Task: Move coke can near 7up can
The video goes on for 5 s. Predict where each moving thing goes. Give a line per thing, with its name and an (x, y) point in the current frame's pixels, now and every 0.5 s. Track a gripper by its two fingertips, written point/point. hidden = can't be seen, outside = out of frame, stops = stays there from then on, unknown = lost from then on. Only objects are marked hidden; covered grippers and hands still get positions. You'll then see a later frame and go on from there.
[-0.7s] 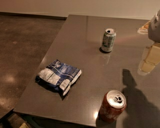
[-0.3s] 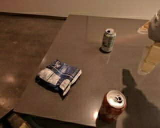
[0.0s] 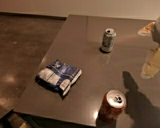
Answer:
red coke can: (113, 106) (113, 106) (113, 106) (113, 106) (113, 106) (113, 106) (113, 107) (112, 106) (114, 98) (117, 84) (118, 70)
robot gripper: (139, 33)/(144, 77) (140, 43)/(152, 94) (137, 55)/(151, 112) (130, 67)/(144, 126) (124, 74)/(136, 127) (117, 77)/(129, 127) (109, 84)/(116, 124) (104, 90)/(106, 118) (106, 83)/(108, 108) (110, 70)/(111, 91) (112, 56)/(111, 75)

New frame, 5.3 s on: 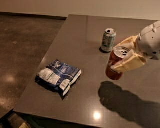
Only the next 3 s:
red coke can: (118, 63) (116, 56) (115, 48) (115, 45) (117, 44) (119, 45) (120, 46)
robot gripper: (113, 49)/(111, 68) (113, 43)/(109, 60) (113, 36)/(108, 50) (115, 34)/(109, 46) (117, 34)/(111, 44) (120, 35)/(114, 44) (120, 37)/(114, 45)

